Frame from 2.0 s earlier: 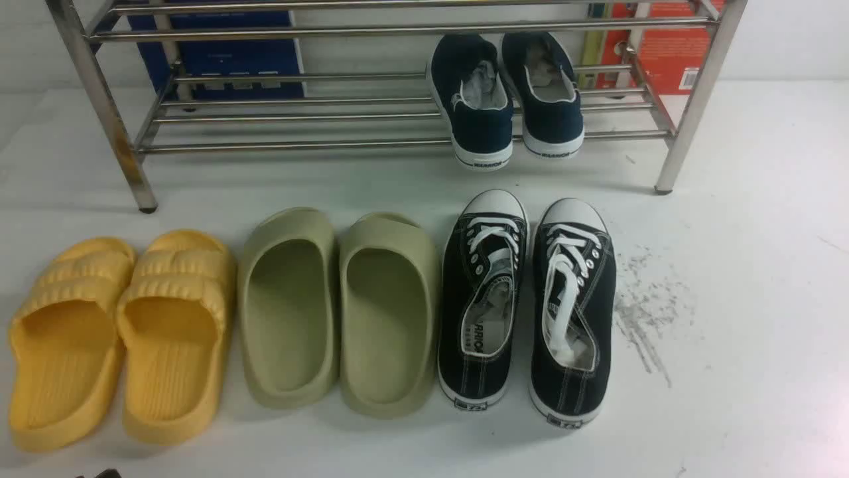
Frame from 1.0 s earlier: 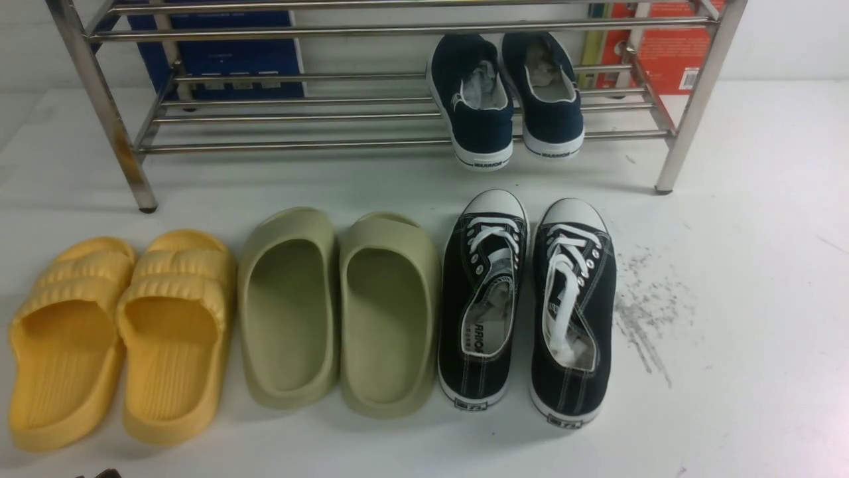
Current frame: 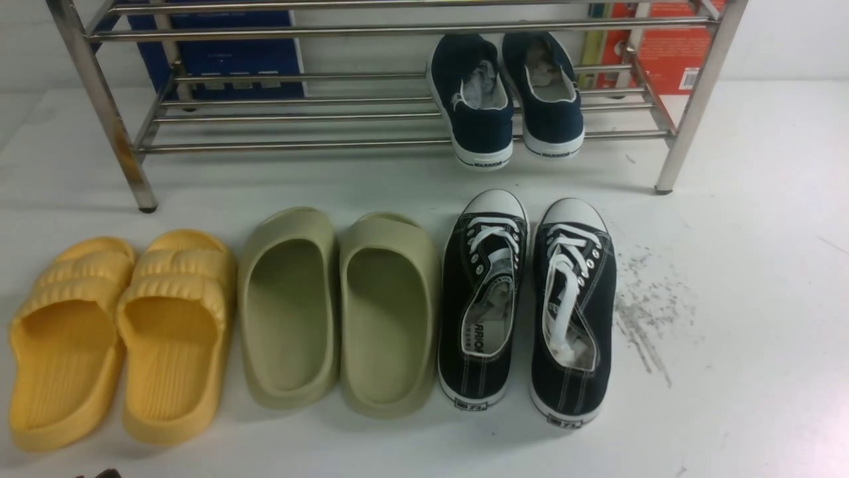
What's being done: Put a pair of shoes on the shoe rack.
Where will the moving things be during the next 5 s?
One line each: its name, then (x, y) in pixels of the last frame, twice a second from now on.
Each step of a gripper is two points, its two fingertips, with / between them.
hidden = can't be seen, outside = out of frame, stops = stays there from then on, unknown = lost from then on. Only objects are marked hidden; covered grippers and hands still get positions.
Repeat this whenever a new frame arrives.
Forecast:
black lace-up sneaker: (573, 313) (573, 313) (573, 313) (521, 273) (455, 223) (390, 173) (386, 116) (382, 96) (381, 119) (387, 123) (387, 126)
robot's right gripper: outside (632, 347)/(667, 341) (570, 361)/(618, 356) (629, 356)/(631, 356) (602, 300)/(605, 300) (438, 201)/(441, 201) (415, 149)/(418, 150) (414, 125)/(418, 125) (414, 123)/(418, 123) (411, 116)/(421, 118) (395, 107)/(430, 116)

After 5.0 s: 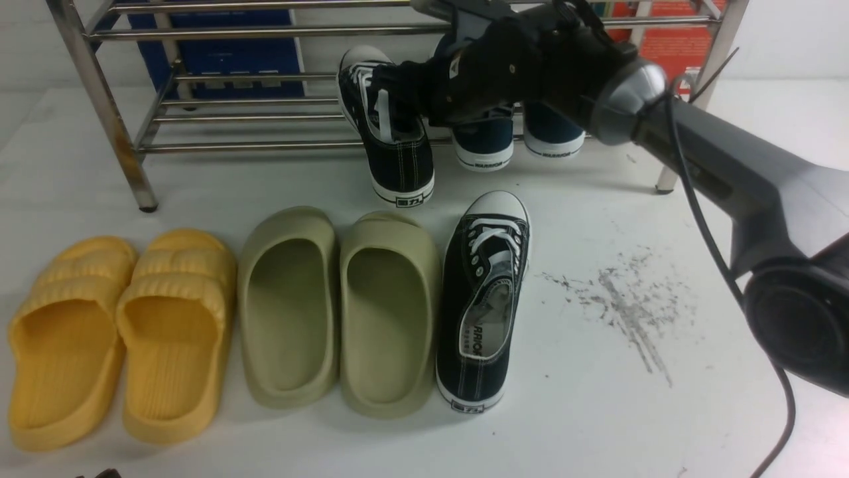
black lace-up sneaker: (387, 126) (387, 126) (387, 126) (387, 126) (387, 126) (386, 123) (383, 112) (381, 100) stops
robot's right gripper: (395, 107)/(430, 116) (414, 116)/(437, 115) (412, 219)/(412, 219) (382, 207)/(383, 207) (369, 204)/(370, 203) (409, 220)/(410, 219) (391, 200)/(392, 199) (382, 167)/(384, 166) (382, 190)/(385, 189) (381, 170)/(386, 169) (375, 161)/(380, 159)

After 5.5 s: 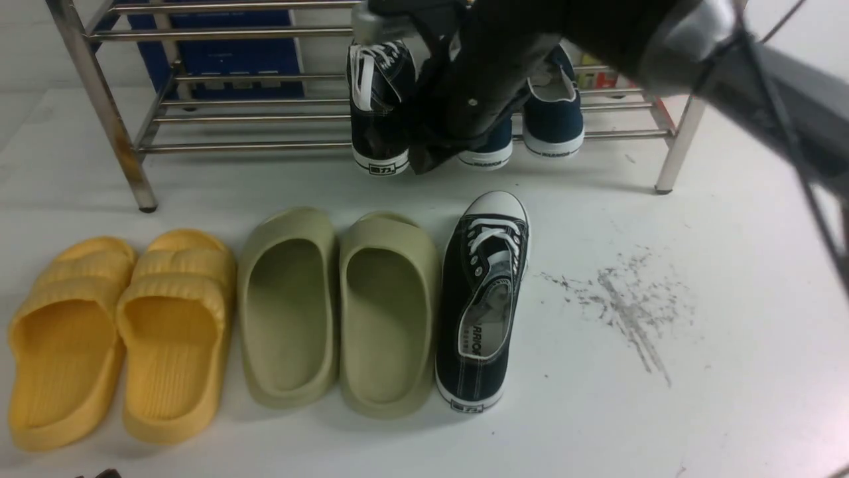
black lace-up sneaker: (483, 301) (483, 301) (483, 301) (483, 301) (483, 301) (483, 301) (483, 301) (491, 310) (517, 326) (439, 253) (340, 207)
robot's right gripper: (415, 164)/(423, 161) (607, 293)/(618, 289) (605, 326)/(619, 322) (589, 335)/(614, 330) (490, 347)/(541, 339) (424, 350)/(474, 336) (439, 375)/(472, 361) (450, 372)/(454, 370) (511, 400)/(515, 397) (425, 328)/(427, 324) (313, 281)/(315, 277)

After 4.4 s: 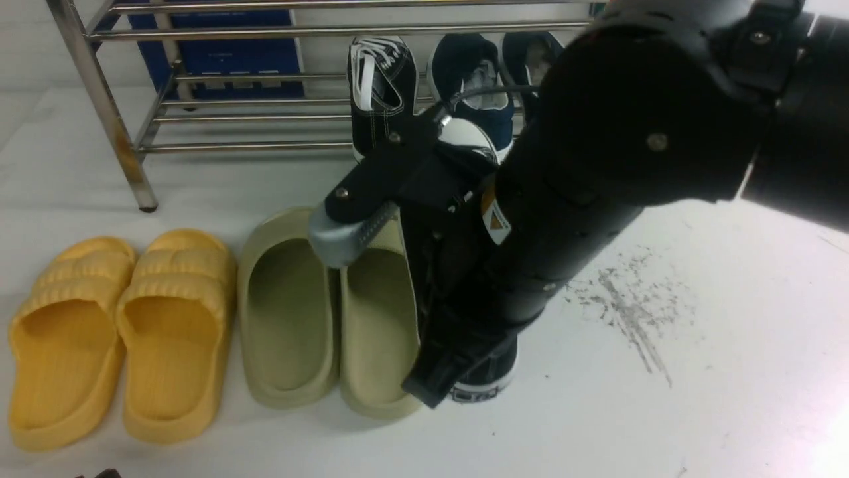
black lace-up sneaker: (462, 260) (349, 222) (304, 147) (298, 134) (291, 121) (285, 108) (300, 99) (305, 96) (309, 95) (316, 106) (314, 107)
olive green slipper: (289, 307) (289, 307) (289, 307) (287, 299) (286, 291) (284, 283) stops
robot's right gripper: (441, 342)/(444, 338) (339, 298)/(341, 294) (283, 208)/(285, 206) (270, 177)/(272, 175) (264, 204)/(266, 201) (258, 148)/(261, 145) (270, 134)/(272, 132) (274, 141)/(276, 138) (279, 129)/(284, 123) (285, 132)/(303, 110) (278, 122)/(299, 99)

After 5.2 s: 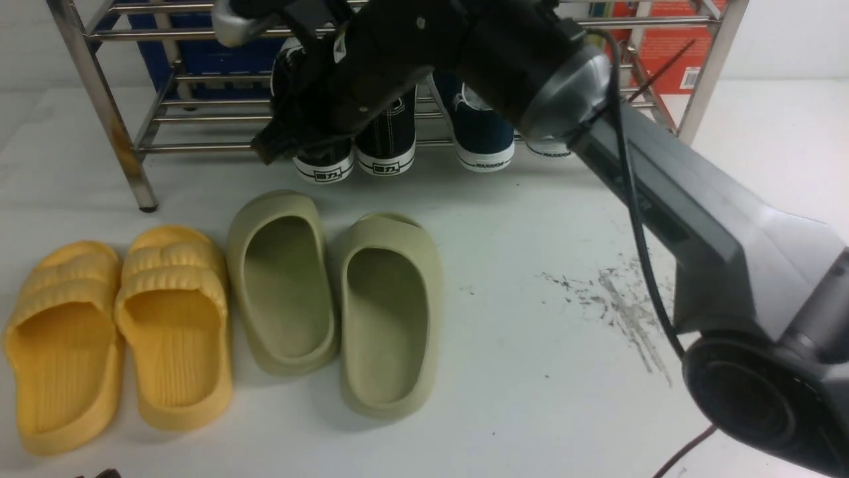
robot's right gripper: (286, 147)/(307, 132) (318, 196)/(319, 196) (307, 149)/(309, 148) (312, 172)/(314, 171) (312, 177)/(315, 176) (309, 165)/(313, 164) (316, 180)/(323, 178) (391, 107)/(401, 101) (597, 102)/(599, 100) outside outside

